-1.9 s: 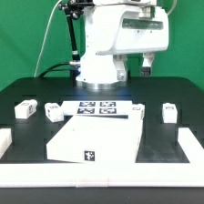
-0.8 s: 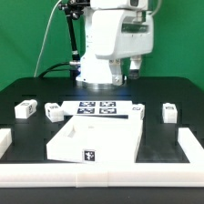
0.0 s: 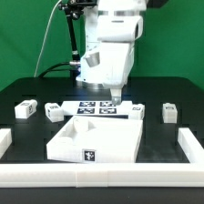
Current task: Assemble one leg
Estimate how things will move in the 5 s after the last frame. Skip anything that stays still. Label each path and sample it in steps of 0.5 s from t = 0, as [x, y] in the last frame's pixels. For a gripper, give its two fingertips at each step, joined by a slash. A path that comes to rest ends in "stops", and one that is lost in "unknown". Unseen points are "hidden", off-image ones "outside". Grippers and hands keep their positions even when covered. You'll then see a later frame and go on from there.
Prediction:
white square tabletop: [98, 138] [98, 138] [98, 138] [97, 139] [96, 140] [96, 140] [99, 142] [112, 144] [127, 146] [146, 149] [146, 149]
robot gripper: [116, 104]/[120, 95] [111, 119]/[116, 108] [107, 133]/[112, 121] [107, 137]/[111, 126] [108, 132]/[109, 129] [109, 132]/[109, 130] [110, 133]/[110, 130] [117, 134]/[117, 132] [128, 136]/[127, 133] [143, 139]/[142, 136] [142, 140]/[141, 136]

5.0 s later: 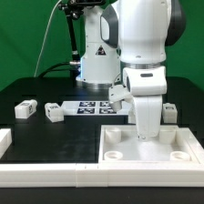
robot gripper: [142, 140]/[141, 136] [145, 145]/[140, 131] [143, 138]/[140, 124] [144, 124]/[146, 112] [140, 116]/[159, 105] [143, 110]/[176, 105] [147, 107]/[184, 106] [152, 106]/[189, 106] [149, 105]/[186, 105] [150, 109]/[186, 109] [153, 111]/[188, 111]

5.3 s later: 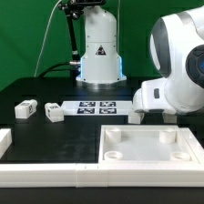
white table leg with tags: [170, 113] [171, 111] [170, 103] [170, 94] [171, 92] [172, 89] [172, 89] [169, 93] [168, 100] [172, 111] [177, 119]
robot gripper: [155, 113]/[189, 113] [163, 112]/[178, 112] [163, 104]/[178, 104] [163, 96]/[177, 96] [163, 92]/[179, 91] [164, 89]/[181, 87] [163, 88]/[182, 86] [159, 93]/[179, 90] [157, 99]/[178, 96] [161, 111]/[182, 107] [164, 120]/[187, 116]

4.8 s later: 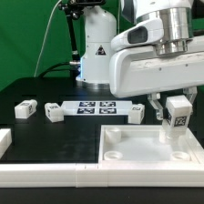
white table leg with tags: [177, 119] [178, 120] [181, 125] [184, 130] [184, 134] [183, 136] stops
robot gripper: [164, 119]/[187, 115] [165, 121]/[188, 117] [168, 125]/[191, 121] [170, 130]/[194, 126] [170, 133]/[195, 129] [167, 134]/[197, 130] [161, 132]/[201, 126] [157, 129]/[202, 123] [159, 128]/[202, 121] [159, 128]/[202, 121] [163, 129]/[199, 123]

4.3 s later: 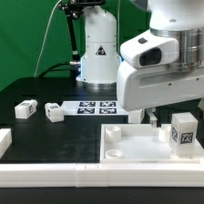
robot gripper: [157, 127]/[202, 120] [162, 128]/[201, 122] [166, 130]/[197, 124] [171, 131]/[194, 127] [172, 127]/[193, 129] [173, 122]/[191, 132] [170, 121]/[199, 135] [161, 126]/[202, 131] [161, 132]/[202, 126] [169, 132]/[197, 126] [171, 130]/[194, 128]

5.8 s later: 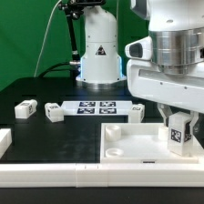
robot gripper: [167, 125]/[193, 133] [171, 123]/[194, 137] [162, 125]/[202, 135] [159, 129]/[202, 131] [164, 132]/[199, 129] [166, 132]/[197, 131] [166, 130]/[196, 133] [166, 127]/[197, 136] [165, 124]/[198, 139] [163, 125]/[202, 138] [160, 128]/[202, 133]

